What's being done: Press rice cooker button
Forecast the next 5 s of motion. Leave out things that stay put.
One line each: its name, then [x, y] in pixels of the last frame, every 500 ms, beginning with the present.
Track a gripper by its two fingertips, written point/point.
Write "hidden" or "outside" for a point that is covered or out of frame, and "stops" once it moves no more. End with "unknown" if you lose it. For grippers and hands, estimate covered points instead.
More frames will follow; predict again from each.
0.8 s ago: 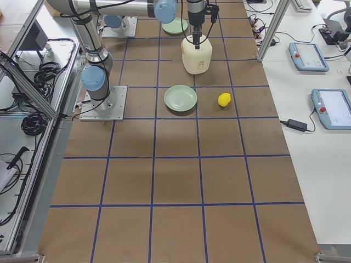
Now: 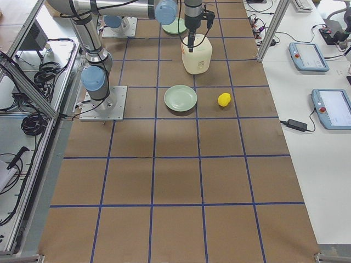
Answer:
black gripper: [190, 52]/[192, 52] [189, 52]/[191, 52] [187, 53]/[190, 53] [187, 51]/[189, 51] [189, 48]/[191, 48] [193, 46]/[195, 46] [197, 44]/[199, 44] [204, 44]/[206, 44] [206, 44]/[208, 44] [205, 45]/[207, 45] [204, 47]/[206, 47]

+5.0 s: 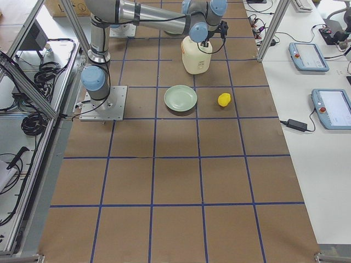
cream rice cooker: [196, 54] [196, 54] [196, 54] [196, 54] [196, 54] [196, 53] [196, 50] [196, 49] stops
black gripper: [204, 47]/[206, 47] [204, 48]/[206, 48] [204, 49]/[206, 49] [204, 49]/[206, 49] [204, 48]/[206, 48] [203, 46]/[205, 46] [201, 41]/[203, 41] [198, 40]/[200, 40] [195, 41]/[197, 41] [192, 41]/[194, 41] [191, 42]/[194, 42]

